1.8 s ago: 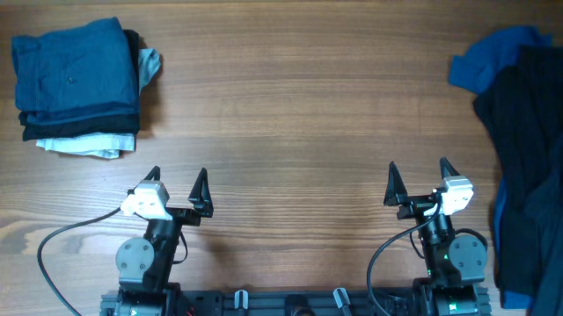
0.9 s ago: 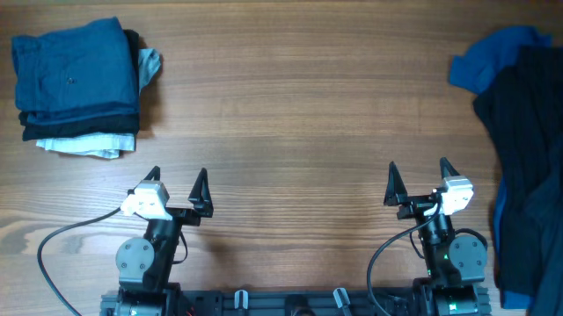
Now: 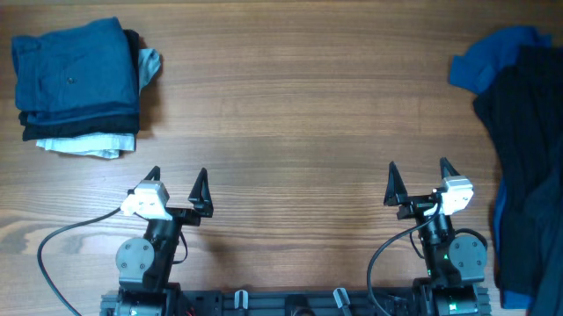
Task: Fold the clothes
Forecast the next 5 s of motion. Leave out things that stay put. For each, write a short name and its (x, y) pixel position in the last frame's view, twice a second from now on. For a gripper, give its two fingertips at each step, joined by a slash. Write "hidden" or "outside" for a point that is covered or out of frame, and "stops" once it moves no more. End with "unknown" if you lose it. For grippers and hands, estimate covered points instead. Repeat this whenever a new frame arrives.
dark navy T-shirt: (552, 219) (552, 219) (552, 219) (552, 219) (552, 219) (552, 219) (552, 219) (552, 219) (552, 219) (512, 175) (414, 133)
robot's right gripper: (393, 163)/(439, 159) (393, 163)/(439, 159) (412, 160)/(462, 156) (443, 104)/(502, 113) (492, 99)/(540, 122) (539, 144)/(561, 163) (543, 157)/outside (548, 164)/(561, 177) (551, 175)/(552, 176) outside (289, 96)/(289, 96)

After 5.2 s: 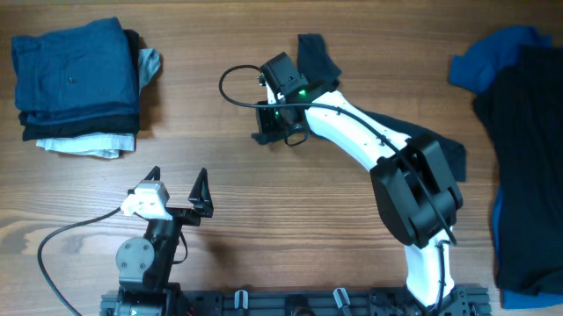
dark navy T-shirt: (366, 125) (338, 130) (325, 132) stops
robot's left gripper: (158, 168)/(201, 169) (158, 168)/(201, 169) (153, 167)/(196, 166) (164, 149)/(208, 150) (202, 119)/(222, 116) (208, 139)/(230, 134) (207, 139)/(230, 134) (207, 139)/(231, 134) (216, 168)/(232, 164) (237, 163)/(251, 163) (234, 164)/(253, 169)
robot's right gripper: (265, 122)/(265, 122) (235, 135)/(243, 134) (243, 98)/(265, 92) (306, 66)/(332, 65) (311, 71)/(330, 72) (304, 85)/(319, 87) (301, 90)/(315, 95) (301, 88)/(310, 91) (319, 72)/(340, 78) (336, 80)/(359, 86) (336, 79)/(360, 87)

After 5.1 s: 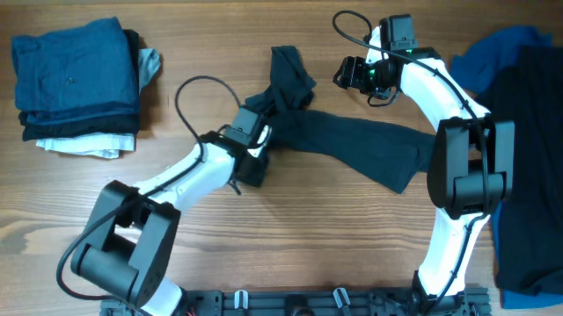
robot's left gripper: (239, 166)/(258, 173) (242, 166)/(260, 174) (243, 166)/(259, 174) (244, 169)/(246, 170) stops
robot's right gripper: (335, 79)/(361, 87) (335, 79)/(361, 87) (335, 80)/(361, 87) (370, 93)/(398, 105) (399, 141)/(417, 149) (415, 139)/(424, 142) (408, 146)/(420, 150) (417, 140)/(417, 140) (407, 131)/(427, 138) (412, 128)/(425, 131) (403, 138)/(423, 142)

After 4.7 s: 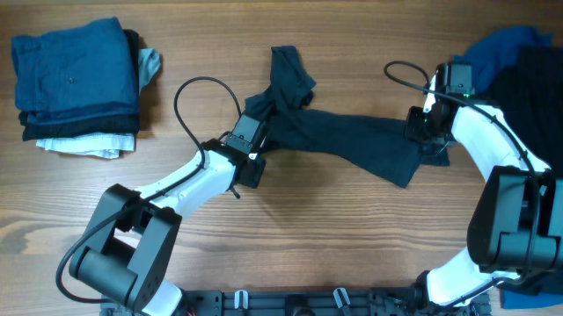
dark navy T-shirt: (333, 127) (333, 127) (340, 123) (338, 124) (335, 126) (335, 126) (351, 115) stops
robot's right gripper: (409, 132)/(423, 135) (406, 138)/(416, 140) (411, 121)/(411, 121) (437, 56)/(437, 56) (398, 110)/(432, 117) (403, 117)/(403, 117) (434, 42)/(434, 42) (436, 44)/(458, 49) (444, 102)/(485, 119) (453, 148)/(469, 161) (446, 155)/(461, 166)

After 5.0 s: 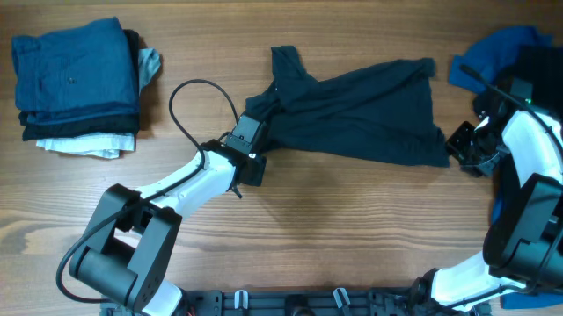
dark navy T-shirt: (354, 114) (354, 114) (354, 114) (354, 114) (352, 115) (302, 114) (229, 121) (199, 121) stops
robot's left gripper: (241, 167)/(250, 169) (240, 167)/(250, 169) (240, 167)/(250, 169) (240, 167)/(250, 169) (245, 167)/(245, 167) (192, 85)/(192, 85) (153, 30)/(153, 30) (164, 7)/(164, 7) (186, 2)/(186, 2) outside outside
robot's right gripper: (446, 155)/(461, 166) (444, 162)/(456, 172) (440, 156)/(454, 170) (441, 159)/(446, 164) (441, 163)/(442, 163) (468, 124)/(468, 124) (532, 73)/(532, 74) (466, 85)/(466, 85) (377, 89)/(377, 89) (258, 129)/(258, 129) (234, 141)/(234, 140)

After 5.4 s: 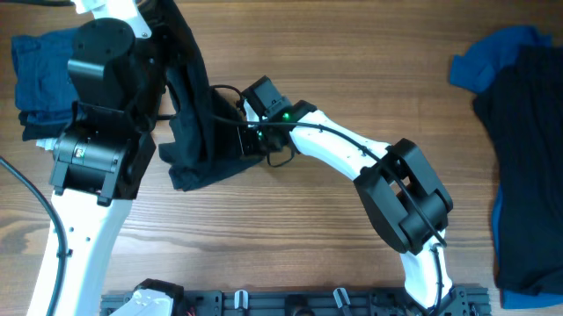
dark navy T-shirt: (201, 118) (201, 118) (201, 118) (238, 111) (255, 105) stops
robot's left gripper: outside (159, 1)/(159, 1) (159, 3)/(159, 3) (161, 12)/(161, 12) (162, 20)/(163, 20) stops
robot's right gripper: (237, 150)/(237, 150) (238, 151)/(238, 151) (243, 151)/(243, 151) (321, 114)/(322, 114) (334, 103)/(344, 106) (318, 128)/(327, 128) (320, 139)/(329, 141) (320, 142)/(333, 144) (314, 144)/(326, 146) (320, 144)/(321, 144) (315, 137)/(320, 138)

